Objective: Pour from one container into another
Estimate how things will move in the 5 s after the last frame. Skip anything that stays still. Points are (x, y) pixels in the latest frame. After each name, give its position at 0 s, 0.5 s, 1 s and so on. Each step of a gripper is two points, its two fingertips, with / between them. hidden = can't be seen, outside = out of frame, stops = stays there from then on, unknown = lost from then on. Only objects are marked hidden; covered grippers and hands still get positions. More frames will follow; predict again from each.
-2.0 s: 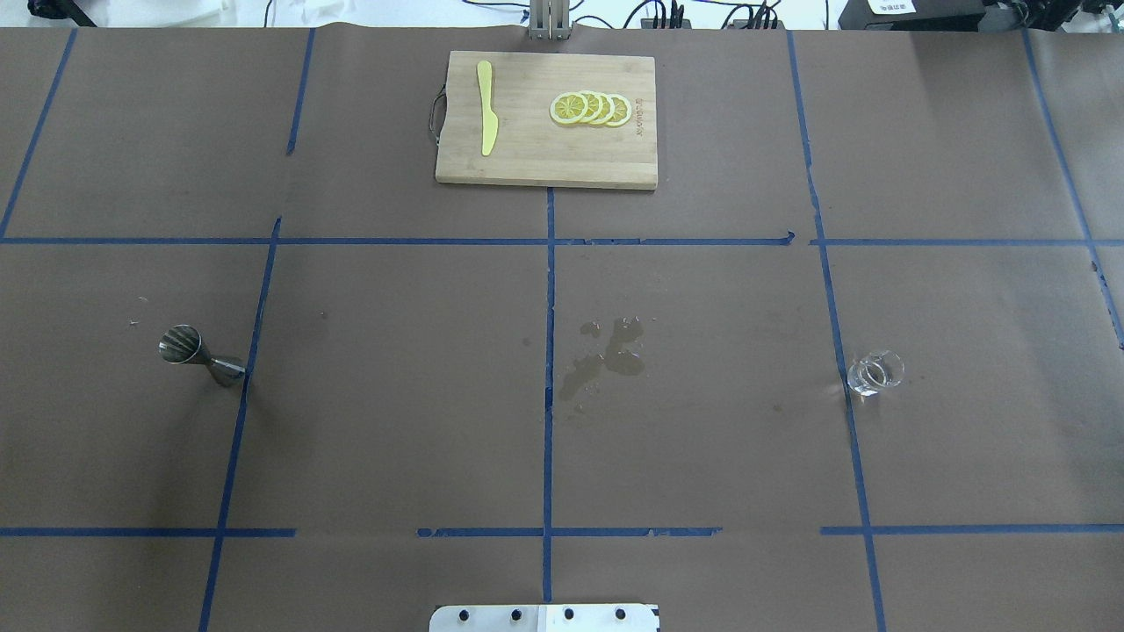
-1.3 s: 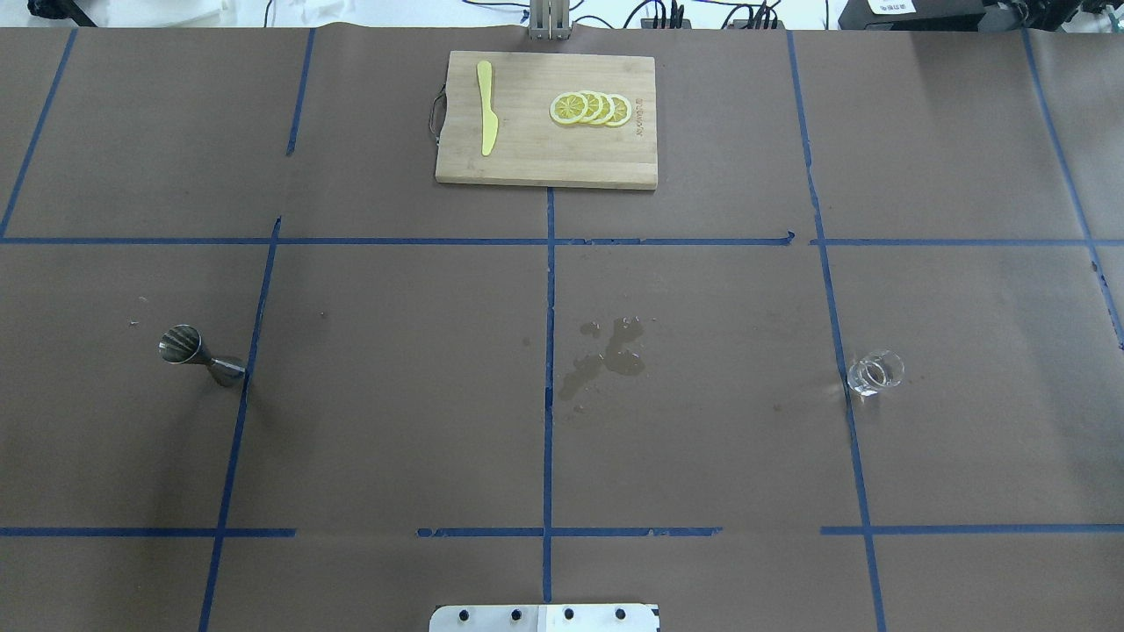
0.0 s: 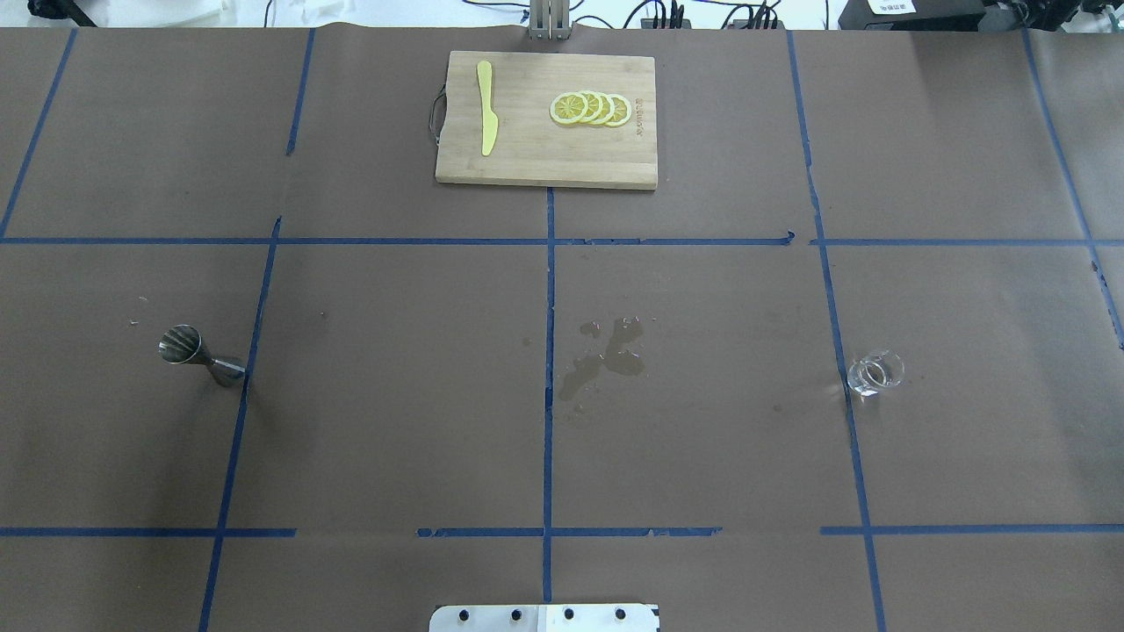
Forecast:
robot's left gripper: outside outside outside/(22, 267) (106, 284)/(159, 285) (80, 352)/(138, 355) (121, 407)/(181, 406) (129, 409)/(189, 403) (145, 403)/(205, 399) (170, 395)/(229, 397) (177, 392)/(237, 396) (164, 373)/(226, 375)

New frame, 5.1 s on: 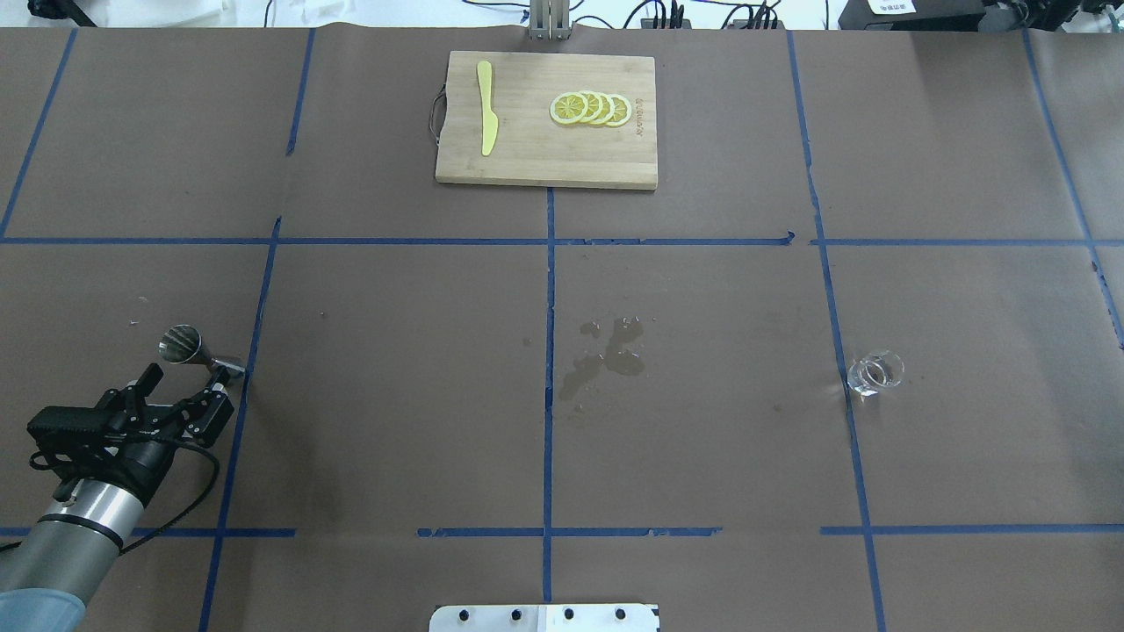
steel jigger: (200, 355) (200, 355) (200, 355) (200, 355) (200, 355) (200, 355) (199, 354) (193, 349) (193, 335) (225, 306) (258, 283)
robot's left gripper: (164, 370)/(226, 373) (170, 360)/(233, 364) (182, 350)/(243, 353) (179, 345)/(238, 347) (183, 344)/(236, 347) (185, 344)/(233, 346) (186, 344)/(230, 346) (201, 343)/(218, 343) (206, 330)/(222, 331) (216, 301)/(232, 304) (281, 277)/(297, 281)
robot's right gripper: outside outside outside outside outside outside outside outside outside outside (1121, 214)/outside

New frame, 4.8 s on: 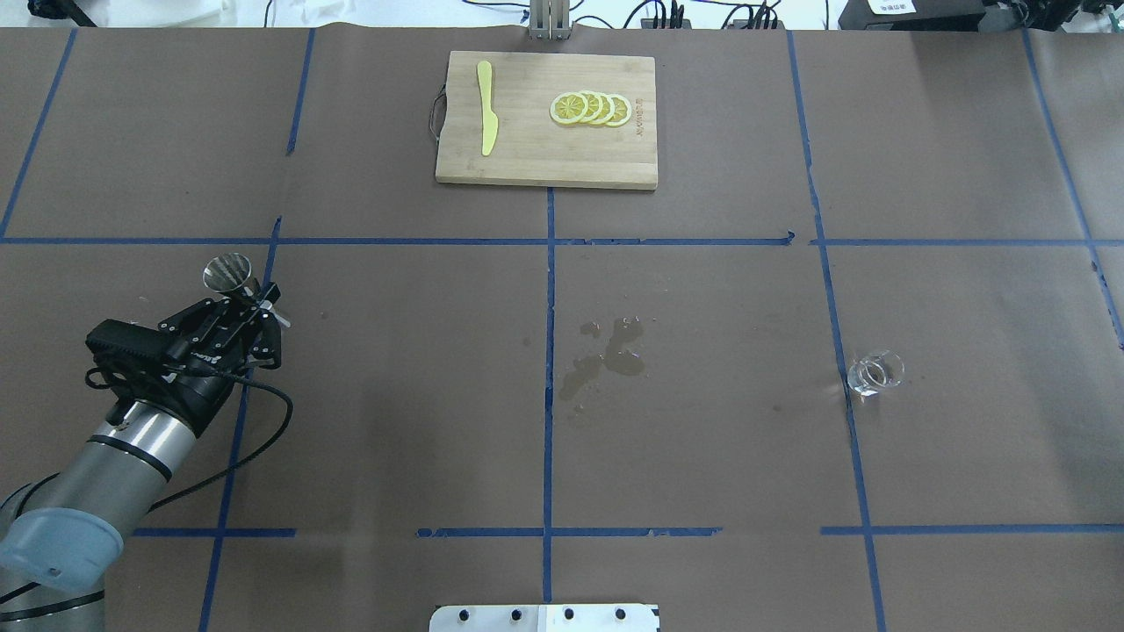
steel jigger: (246, 290) (273, 275) (266, 243) (262, 239) (259, 236) stops
robot's left gripper: (258, 285)/(274, 289) (292, 267)/(308, 271) (280, 239)/(296, 243) (273, 228)/(289, 232) stops
robot's right gripper: outside (1037, 218)/(1094, 213) (958, 271)/(1023, 273) (907, 312)/(976, 320) (875, 352)/(950, 365) (858, 363)/(931, 381) (852, 377)/(927, 398) (851, 384)/(925, 405) (847, 382)/(919, 403) stops

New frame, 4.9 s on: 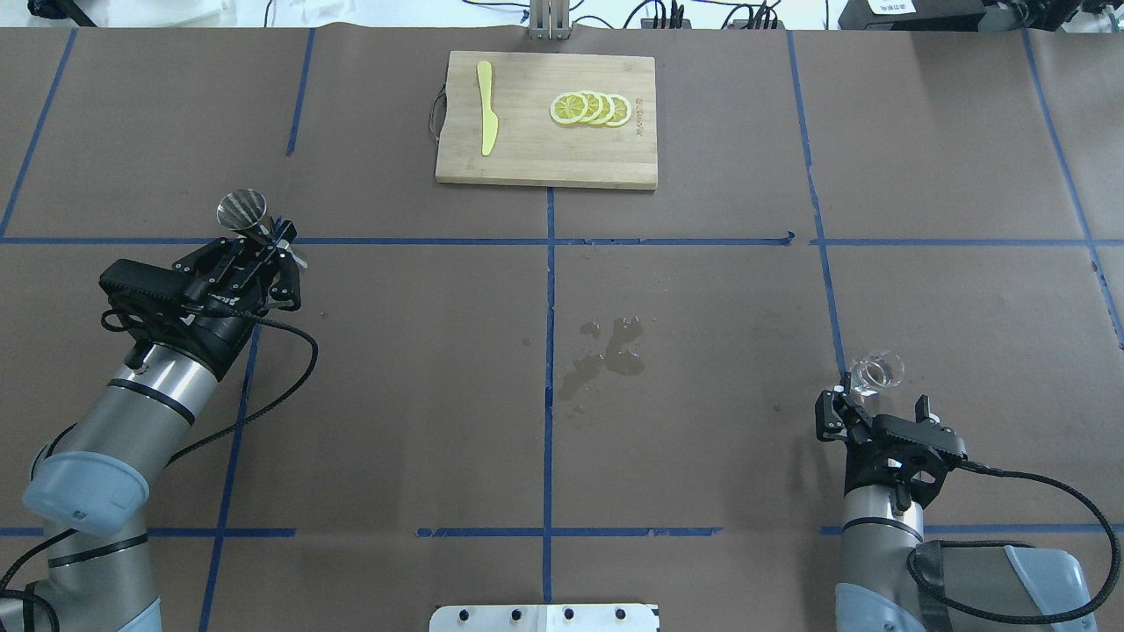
steel jigger: (260, 230) (260, 230) (257, 232) (255, 230) (254, 229) (253, 229) (253, 228) (250, 227) (254, 228) (273, 233) (321, 245)
small clear glass beaker: (875, 372) (875, 372) (875, 372) (875, 372) (875, 372) (876, 372) (876, 372) (869, 351) (843, 328) (808, 309) (774, 292)
robot's left gripper: (275, 223)/(292, 227) (274, 223)/(290, 227) (271, 224)/(287, 227) (269, 223)/(285, 227) (268, 222)/(285, 226) (268, 222)/(284, 225) (268, 221)/(284, 225) (265, 220)/(282, 223) (266, 220)/(283, 224) (285, 224)/(301, 228) (333, 228)/(349, 232)
robot's right gripper: (849, 375)/(920, 396) (847, 375)/(917, 396) (852, 370)/(922, 391) (843, 367)/(911, 389) (843, 362)/(907, 383) (850, 361)/(902, 378) (858, 358)/(895, 370) (849, 339)/(885, 351) (821, 314)/(859, 325) (768, 288)/(807, 297) (736, 271)/(778, 280)

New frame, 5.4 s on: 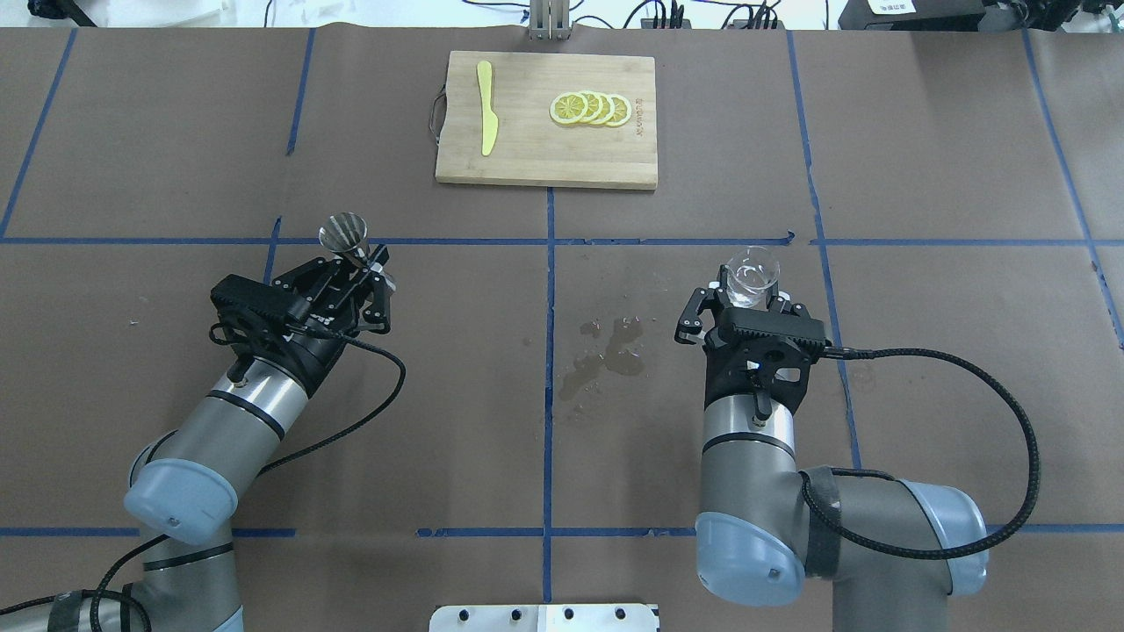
steel jigger: (357, 253) (414, 286) (472, 318) (526, 348) (545, 350) (556, 353) (577, 349) (593, 337) (600, 332) (607, 330) (613, 329)
small clear glass beaker: (750, 279) (726, 281) (701, 283) (678, 286) (669, 292) (662, 294) (660, 295) (660, 302) (663, 310) stops
robot's left gripper: (383, 253)/(398, 259) (460, 303)/(473, 313) (528, 341)/(538, 355) (548, 349)/(557, 364) (568, 351)/(577, 366) (581, 355)/(588, 371) (603, 344)/(610, 359) (615, 337)/(622, 352) (615, 335)/(623, 350) (619, 334)/(627, 349) (630, 332)/(638, 347)
robot's right gripper: (717, 262)/(761, 268) (689, 256)/(734, 259) (659, 264)/(707, 262) (644, 281)/(695, 275) (638, 285)/(689, 275) (635, 288)/(686, 276) (634, 291)/(685, 279) (635, 299)/(684, 286) (642, 306)/(689, 290) (648, 309)/(692, 290) (652, 308)/(695, 288)

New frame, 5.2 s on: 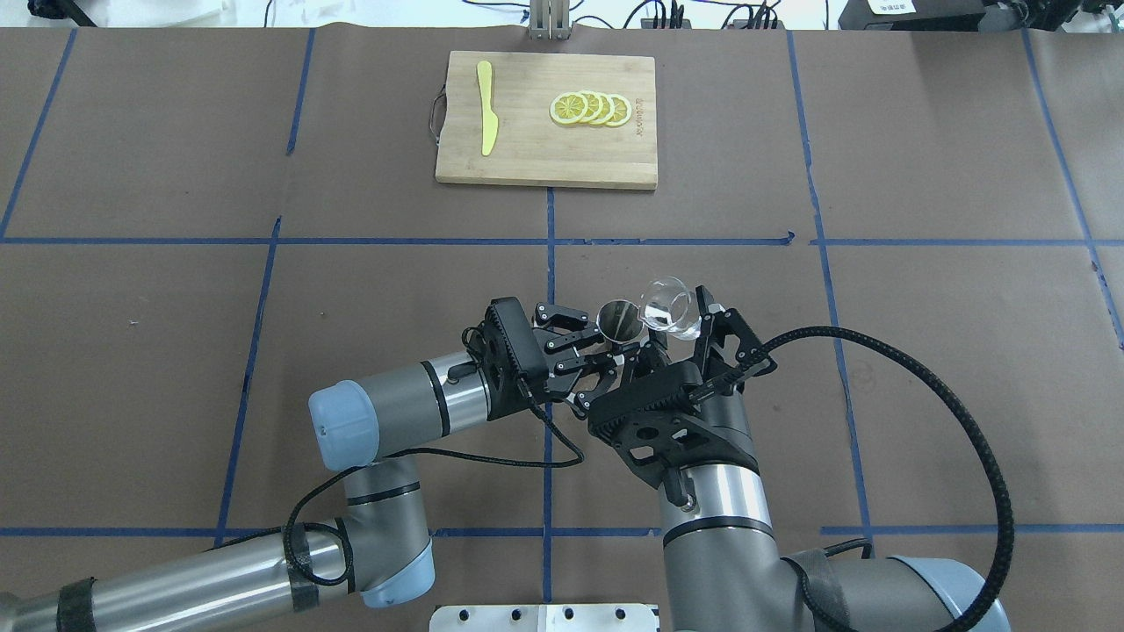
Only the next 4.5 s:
steel jigger: (616, 328) (624, 329) (633, 331) (637, 333) stops
small clear glass beaker: (673, 309) (675, 305) (676, 303) (677, 301) (679, 299) (683, 297) (682, 294) stops
robot's left gripper: (633, 331)/(640, 346) (637, 332)/(645, 347) (649, 333)/(657, 348) (653, 336)/(661, 351) (654, 338)/(662, 353) stops
robot's right gripper: (656, 308)/(699, 286) (662, 304)/(703, 282) (663, 302)/(705, 280) (669, 301)/(709, 278) (672, 299)/(712, 275) (674, 298)/(712, 274) (672, 295)/(709, 270) (674, 293)/(710, 267) stops

